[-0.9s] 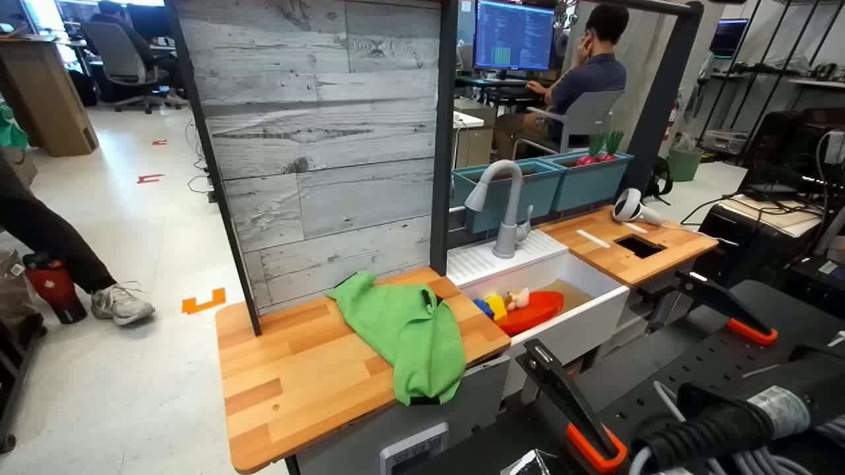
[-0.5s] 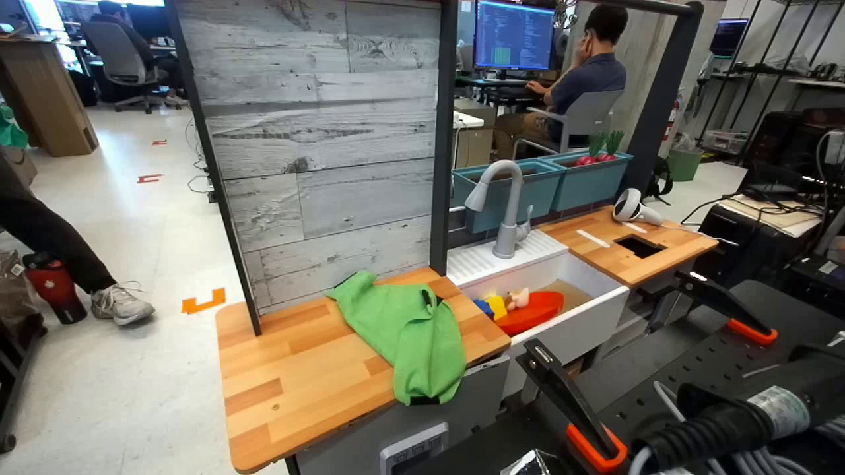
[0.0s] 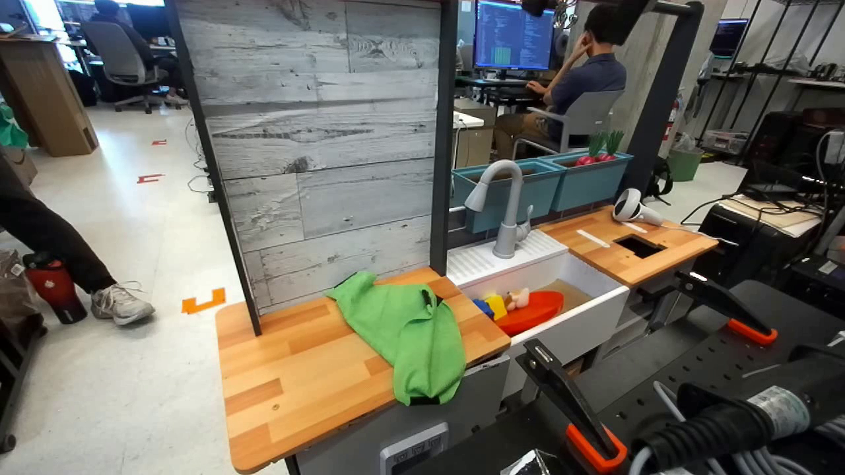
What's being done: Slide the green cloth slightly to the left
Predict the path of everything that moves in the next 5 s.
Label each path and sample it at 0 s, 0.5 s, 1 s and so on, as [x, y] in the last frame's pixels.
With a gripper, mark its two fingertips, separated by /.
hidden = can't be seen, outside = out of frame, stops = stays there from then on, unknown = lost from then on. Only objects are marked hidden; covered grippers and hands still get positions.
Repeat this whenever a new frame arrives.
gripper: [611, 39]/[536, 14] [548, 122]/[481, 110] [527, 202]/[468, 200] [520, 244]/[465, 246] [528, 245]/[473, 245] [516, 269]/[461, 270] [477, 287]/[422, 291] [449, 287]/[396, 290] [441, 300]/[390, 304] [437, 315]/[388, 320] [427, 321]/[377, 330]

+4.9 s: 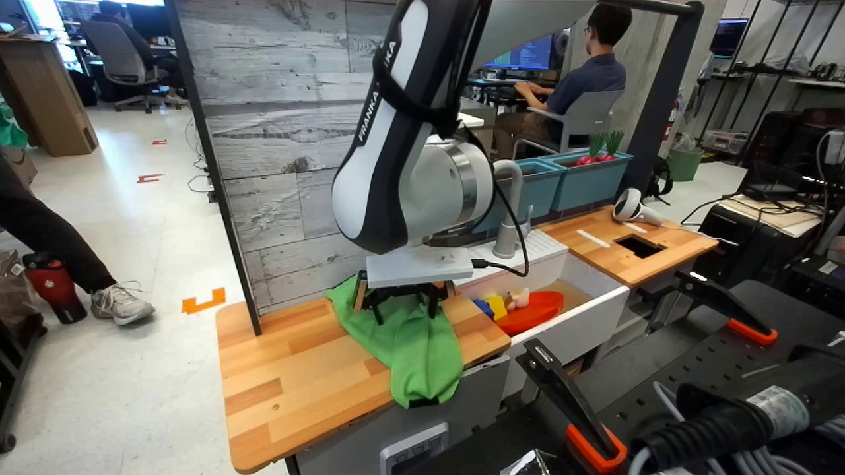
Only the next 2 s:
green cloth: [404, 335] [383, 352] [365, 364] [349, 372] [333, 381]
gripper: [431, 318]/[382, 325] [413, 337]/[362, 352] [391, 349]/[337, 370] [373, 360]/[317, 385] [368, 360]/[312, 386]

